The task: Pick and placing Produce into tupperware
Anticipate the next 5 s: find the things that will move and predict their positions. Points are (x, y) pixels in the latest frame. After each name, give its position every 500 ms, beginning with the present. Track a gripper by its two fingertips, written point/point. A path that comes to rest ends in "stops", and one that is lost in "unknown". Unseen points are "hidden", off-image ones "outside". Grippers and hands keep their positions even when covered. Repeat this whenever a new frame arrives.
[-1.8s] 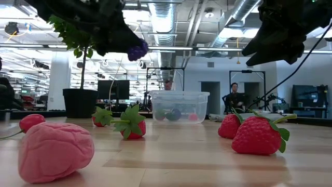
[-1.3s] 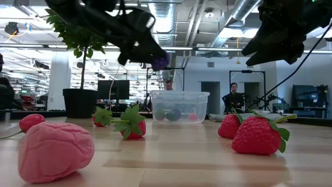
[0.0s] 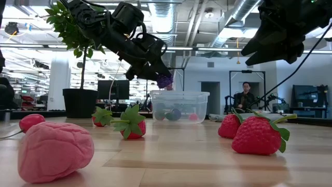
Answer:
purple toy grapes: (164, 80) (165, 80) (167, 82) (170, 87) (170, 91) (169, 98) (171, 107) (171, 112) stops
dark oval toy fruit: (173, 115) (173, 115) (173, 115) (173, 115) (173, 115) (177, 115) (183, 115) (187, 115) stops
robot's left gripper: (163, 80)/(170, 76) (163, 79)/(170, 75) (166, 76)/(172, 71) (173, 87)/(180, 83) (168, 91)/(175, 89) (167, 92)/(175, 89) (166, 92)/(175, 89) (167, 91)/(176, 88) (176, 84)/(185, 79) (184, 77)/(191, 67) (181, 76)/(185, 64)

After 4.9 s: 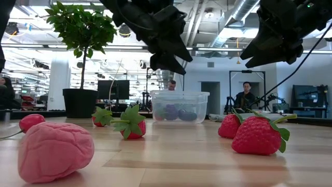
robot's left gripper: (185, 72)/(190, 61) (163, 84)/(165, 70) (152, 72)/(151, 63) (125, 50)/(123, 42) (97, 66)/(94, 59) (87, 80)/(82, 73) (94, 75)/(90, 65) (93, 99)/(82, 100) (106, 108)/(94, 110) (104, 114)/(92, 116) (106, 112)/(93, 117)

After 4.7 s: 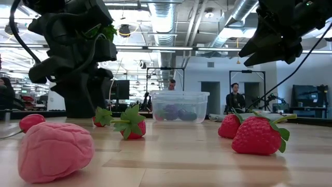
toy strawberry: (102, 117) (102, 117) (102, 117) (102, 117) (102, 117) (102, 117) (102, 117) (104, 117) (116, 111) (148, 79) (154, 75)
robot's left gripper: (105, 113)/(94, 116) (108, 113)/(93, 117) (107, 114)/(93, 117) (108, 114)/(94, 116) (110, 113)/(95, 116) (112, 125)/(97, 128) (110, 126)/(96, 129) (106, 127)/(97, 128) (118, 117)/(111, 119) (151, 87)/(149, 87) (169, 68)/(170, 68)
robot's right gripper: (240, 55)/(246, 64) (240, 54)/(245, 64) (240, 54)/(245, 64) (239, 54)/(245, 64) (239, 54)/(245, 64) (239, 54)/(245, 64) (241, 57)/(246, 67) (231, 67)/(238, 77) (229, 62)/(235, 73) (231, 60)/(236, 72) (236, 56)/(241, 70)

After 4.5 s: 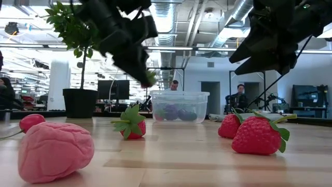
toy strawberry: (148, 79) (154, 75) (161, 71) (164, 73) (164, 84) (164, 92) (164, 92) (180, 108) (184, 112) stops
robot's left gripper: (151, 87)/(149, 87) (169, 68)/(170, 68) (169, 68)/(171, 68) (170, 85)/(173, 84) (167, 90)/(169, 89) (164, 93)/(166, 92) (163, 93)/(166, 92) (163, 92)/(167, 92) (168, 80)/(169, 78) (136, 78)/(131, 69) (123, 63)/(114, 51)
robot's right gripper: (231, 60)/(236, 72) (236, 56)/(241, 70) (236, 56)/(241, 69) (236, 58)/(241, 70) (236, 57)/(241, 70) (234, 60)/(240, 72) (234, 60)/(240, 72) (234, 60)/(240, 72) (234, 60)/(240, 72) (242, 67)/(246, 78) (244, 66)/(248, 79)

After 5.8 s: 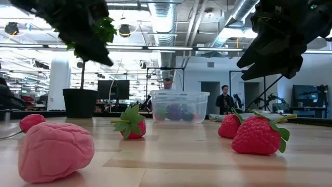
round pink toy fruit: hidden hidden hidden hidden hidden hidden hidden hidden hidden (146, 108) (163, 96)
robot's left gripper: (113, 64)/(108, 54) (102, 84)/(97, 75) (106, 104)/(102, 97) (115, 96)/(107, 91) (121, 95)/(113, 89) (124, 106)/(115, 102) (136, 126)/(127, 125) (139, 127)/(131, 127) (137, 127)/(134, 127) (143, 121)/(140, 120) (171, 96)/(171, 93)
robot's right gripper: (238, 65)/(243, 78) (236, 66)/(241, 78) (234, 65)/(240, 78) stops

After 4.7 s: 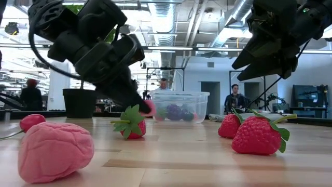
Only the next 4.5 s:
round pink toy fruit: (146, 108) (174, 88) (182, 75) (180, 71) (183, 78) (187, 88) (192, 98) (198, 116) stops
robot's left gripper: (151, 113)/(149, 112) (176, 93)/(178, 90) (185, 80)/(187, 78) (181, 73)/(183, 71) (183, 82)/(185, 80) (192, 92)/(195, 90) (189, 97)/(192, 96) (190, 96)/(193, 94) (175, 46)/(176, 40) outside
robot's right gripper: (233, 67)/(239, 78) (234, 67)/(239, 79) (234, 68)/(240, 80) (236, 75)/(241, 85) (233, 82)/(238, 92) (236, 79)/(241, 90) (236, 78)/(241, 89) (236, 78)/(241, 89) (254, 83)/(254, 95) (267, 104)/(260, 113)

